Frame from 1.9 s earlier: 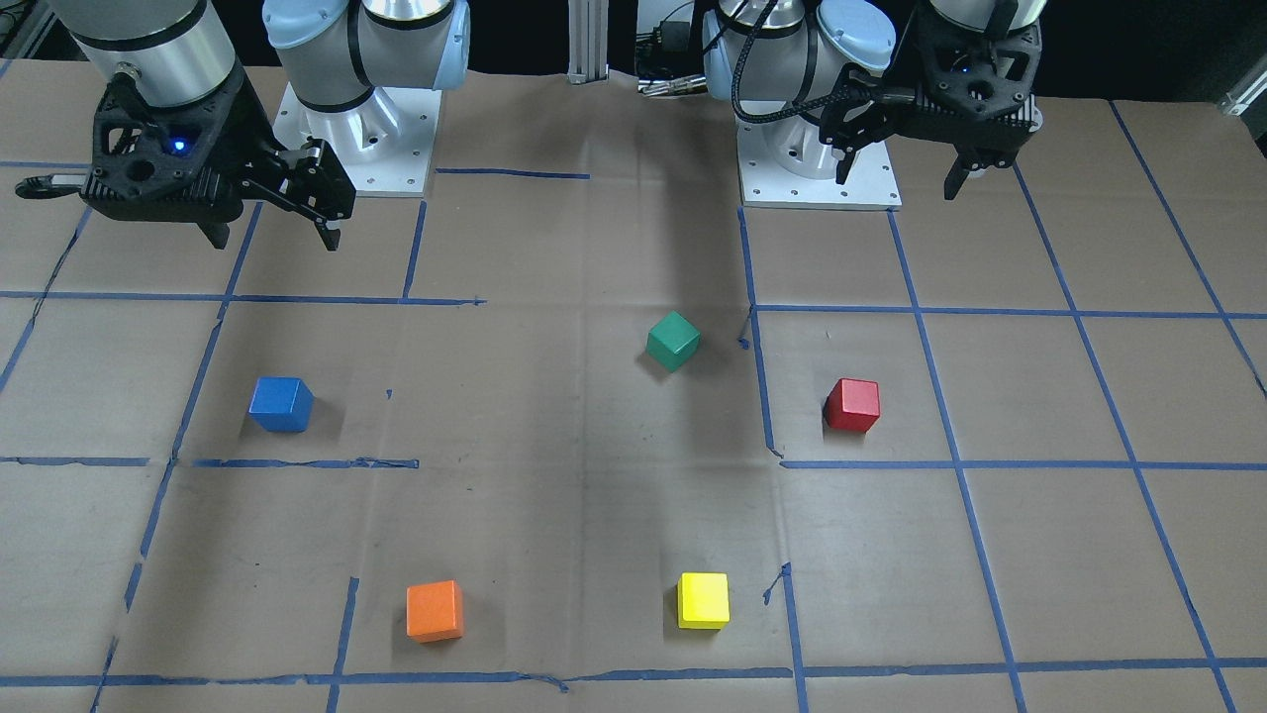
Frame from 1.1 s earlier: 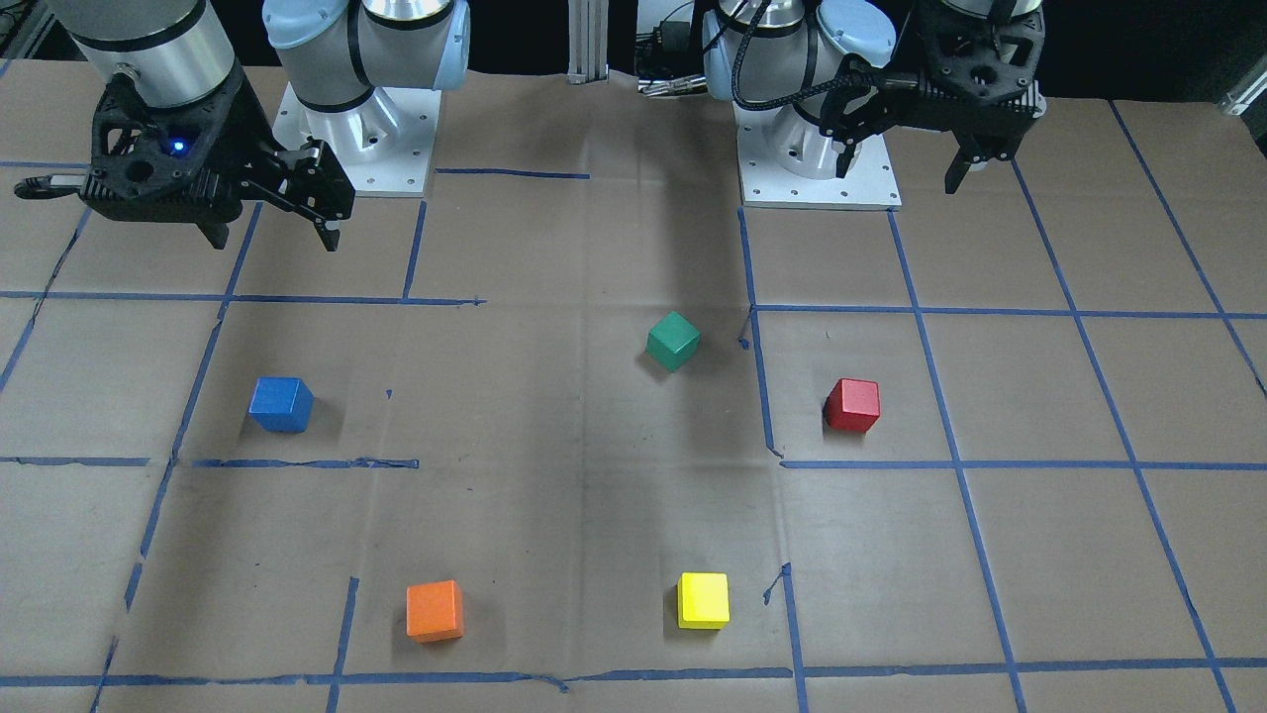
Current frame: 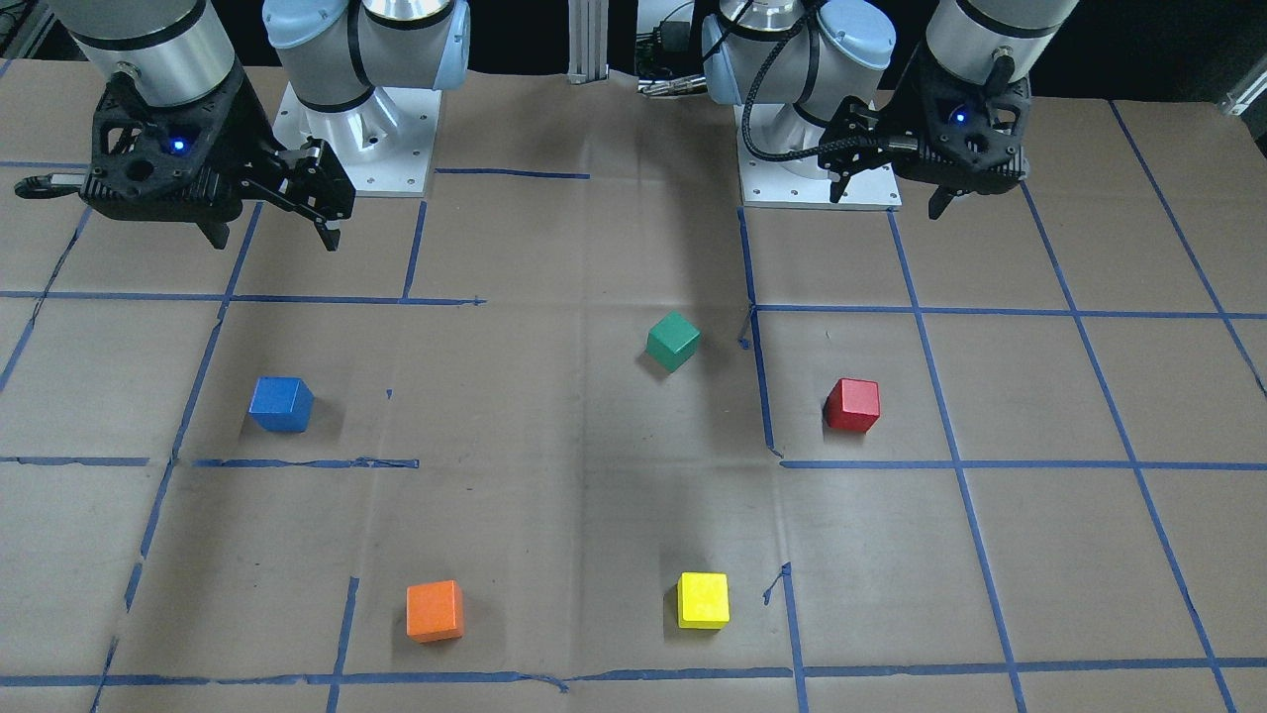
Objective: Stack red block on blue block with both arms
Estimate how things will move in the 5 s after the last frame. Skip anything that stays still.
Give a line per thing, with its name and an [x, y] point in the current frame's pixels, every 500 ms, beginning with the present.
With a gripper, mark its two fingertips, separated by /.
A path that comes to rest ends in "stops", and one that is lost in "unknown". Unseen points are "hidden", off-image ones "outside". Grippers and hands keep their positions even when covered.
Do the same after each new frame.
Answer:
red block: [853, 406] [853, 406] [853, 406] [853, 406] [853, 406] [853, 406] [853, 406] [855, 407] [858, 408] [791, 415] [697, 426]
robot's left gripper: [926, 213]/[837, 199] [941, 272]/[857, 258] [921, 341]/[844, 325] [910, 386]/[838, 369] [910, 399]/[844, 382] [905, 409]/[840, 394] [896, 411]/[833, 397] [890, 409]/[829, 396] [876, 408]/[834, 399] [844, 416]/[805, 411] [728, 433]/[684, 431]

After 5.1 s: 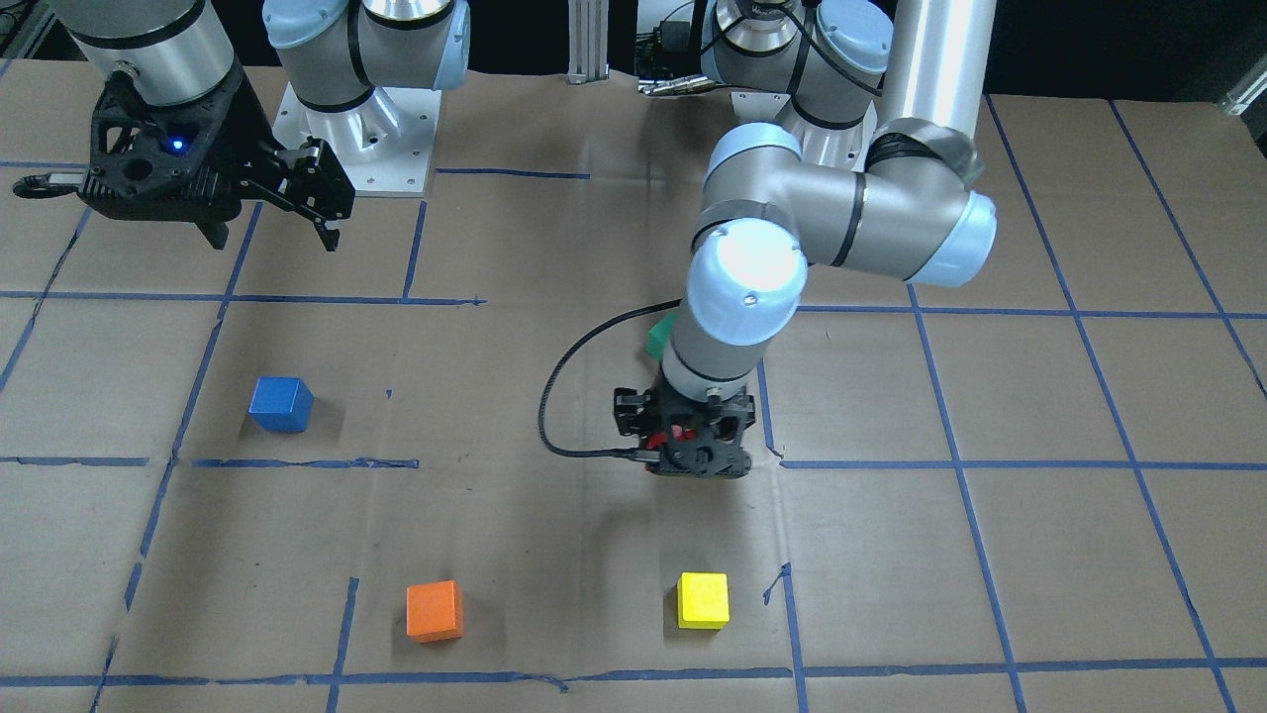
red block: [677, 428] [589, 465] [574, 461] [568, 452] [561, 443] [560, 449] [559, 456] stops
robot's left gripper: [699, 441]/[654, 439] [608, 473]/[564, 472] [586, 462]/[544, 463] [588, 457]/[540, 458] [597, 451]/[521, 450] [681, 380]/[593, 374] [857, 265]/[761, 249] [965, 191]/[867, 175] [1003, 173]/[901, 165] [999, 175]/[898, 169] [974, 186]/[877, 178]
robot's right gripper: [332, 246]/[230, 243] [332, 246]/[230, 243] [332, 246]/[230, 243] [332, 246]/[230, 243] [332, 245]/[229, 243] [332, 245]/[230, 243] [343, 260]/[244, 255] [395, 274]/[296, 272] [503, 302]/[410, 303] [590, 352]/[501, 351] [622, 413]/[539, 408]

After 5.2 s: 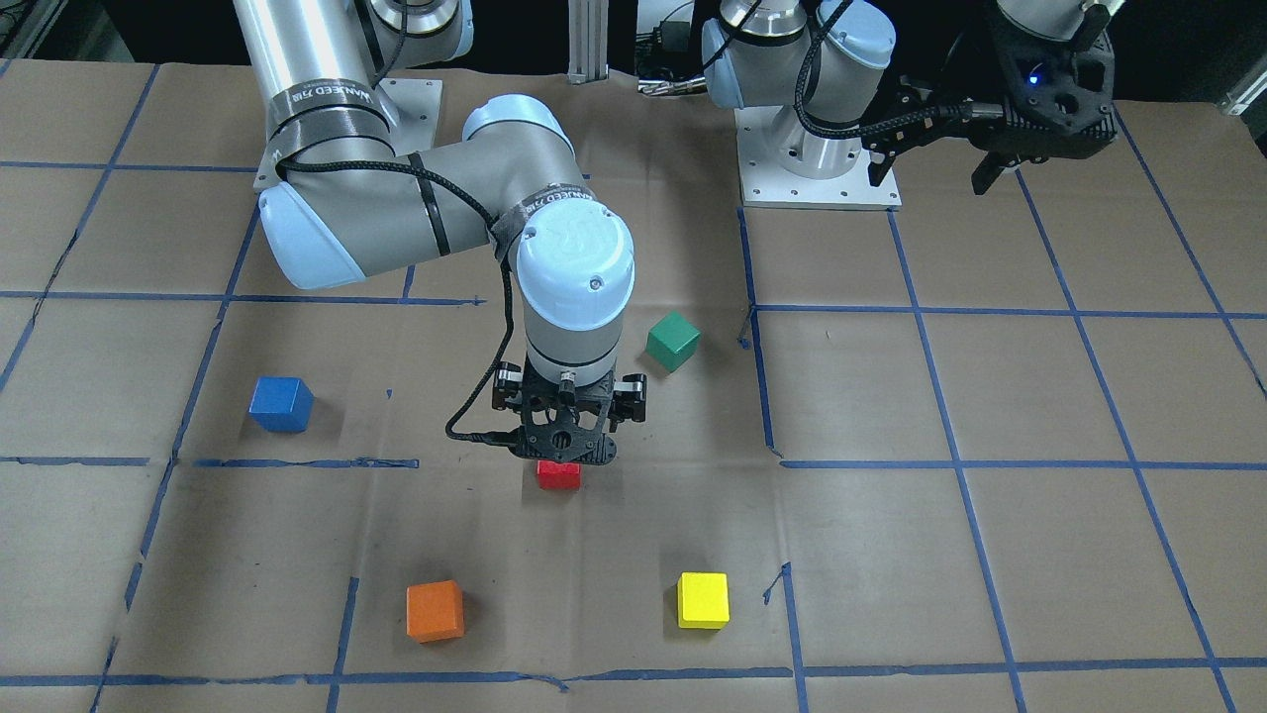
red block: [558, 461] [558, 461] [558, 461] [558, 461] [557, 461] [556, 461] [556, 447] [454, 414] [344, 379] [271, 358] [244, 352]
robot's left gripper: [968, 189]/[873, 182] [927, 192]/[833, 188] [912, 191]/[817, 186] [906, 188]/[812, 183] stops
robot's right gripper: [611, 423]/[531, 416] [600, 439]/[526, 430] [597, 452]/[526, 443] [596, 470]/[528, 461] [578, 475]/[528, 467] [578, 466]/[537, 460] [582, 457]/[535, 449] [552, 441]/[499, 433] [421, 408]/[366, 402] [268, 346]/[214, 343] [255, 342]/[206, 339]

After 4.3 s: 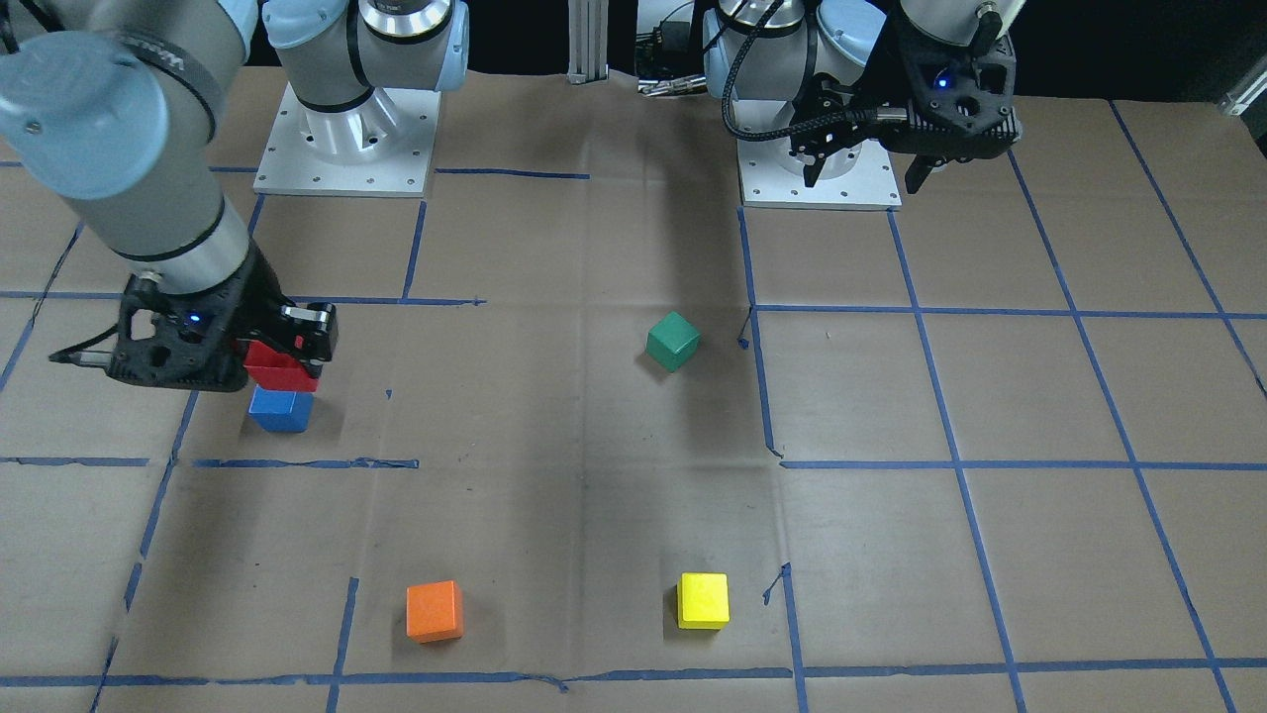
red block: [283, 360] [256, 354] [232, 350] [238, 370] [245, 390] [250, 396] [255, 391] stops
robot's right gripper: [326, 374]/[272, 370] [249, 339]/[197, 335] [264, 359]/[216, 356] [275, 386]/[229, 384] [278, 401]/[232, 400] [281, 405]/[235, 405] [289, 397]/[244, 396] stops

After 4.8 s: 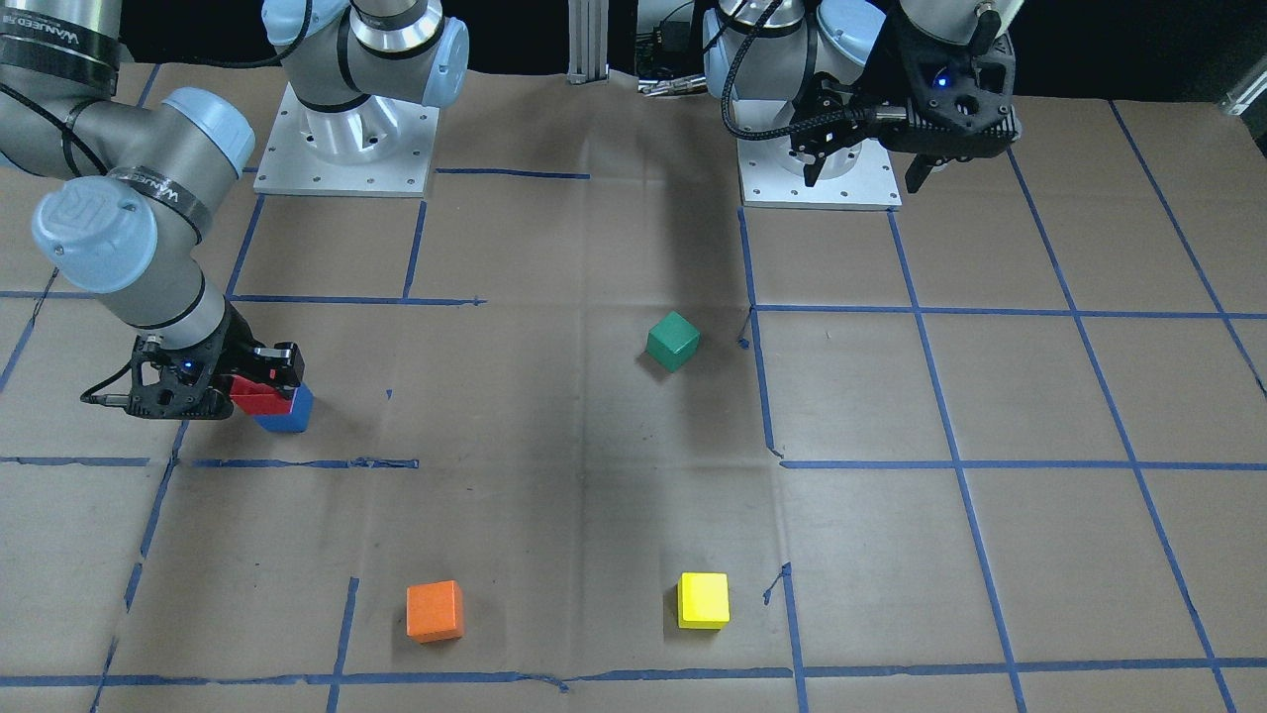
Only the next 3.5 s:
robot's left gripper: [903, 188]/[810, 182] [903, 188]/[810, 182] [903, 187]/[810, 182] [903, 187]/[810, 182] [903, 184]/[811, 179] [907, 184]/[814, 179] [912, 203]/[819, 197] [930, 229]/[836, 226]
robot's right gripper: [290, 395]/[240, 394] [295, 393]/[220, 391] [260, 367]/[175, 365] [270, 308]/[173, 301] [327, 276]/[226, 270] stops

